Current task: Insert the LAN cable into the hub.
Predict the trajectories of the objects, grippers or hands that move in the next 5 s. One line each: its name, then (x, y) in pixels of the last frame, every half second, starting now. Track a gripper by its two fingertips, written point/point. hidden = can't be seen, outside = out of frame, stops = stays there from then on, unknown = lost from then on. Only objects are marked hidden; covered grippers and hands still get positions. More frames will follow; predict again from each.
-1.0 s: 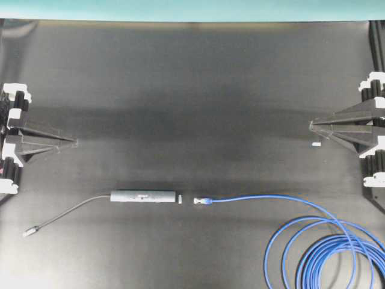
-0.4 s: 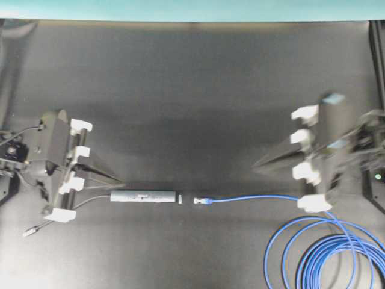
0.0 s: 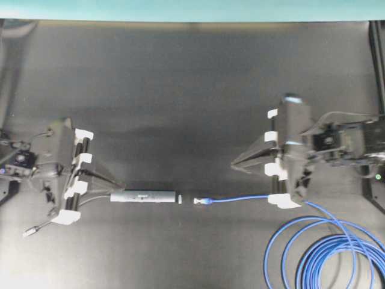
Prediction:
silver USB hub: (143, 196) (143, 196) (143, 196) (144, 197) (145, 199) (140, 191) (140, 190) (140, 190) (140, 190) (146, 189) (150, 189)
blue LAN cable plug: (203, 201) (203, 201) (203, 201) (203, 201) (203, 201) (203, 201) (203, 201) (203, 201) (203, 202) (195, 196) (189, 192)
robot's left gripper: (129, 181)/(129, 185) (135, 172)/(130, 206) (147, 182)/(142, 211) (147, 185)/(145, 206) (153, 191)/(152, 204) (148, 180)/(147, 194) (150, 180)/(149, 194) (149, 180)/(149, 194) (149, 180)/(149, 194) (158, 179)/(157, 194) (159, 180)/(158, 194)
robot's right gripper: (231, 166)/(231, 160) (222, 181)/(222, 151) (220, 187)/(221, 150) (221, 188)/(222, 152) (223, 197)/(223, 161) (216, 208)/(216, 176) (206, 211)/(206, 180) (204, 211)/(204, 184) (207, 207)/(207, 198) (199, 204)/(199, 195) (189, 198)/(190, 188)

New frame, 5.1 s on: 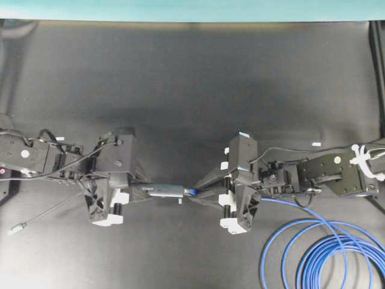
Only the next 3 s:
silver USB hub: (150, 189) (152, 189) (155, 189) (158, 186) (160, 184) (164, 184) (161, 185)
blue LAN cable plug: (189, 192) (191, 193) (192, 195) (195, 194) (198, 191) (198, 190) (195, 190)
robot's left gripper: (159, 179)/(158, 194) (162, 178)/(161, 193) (174, 178)/(172, 194) (172, 175)/(170, 191) (172, 172)/(170, 189) (176, 172)/(174, 188) (167, 175)/(166, 191)

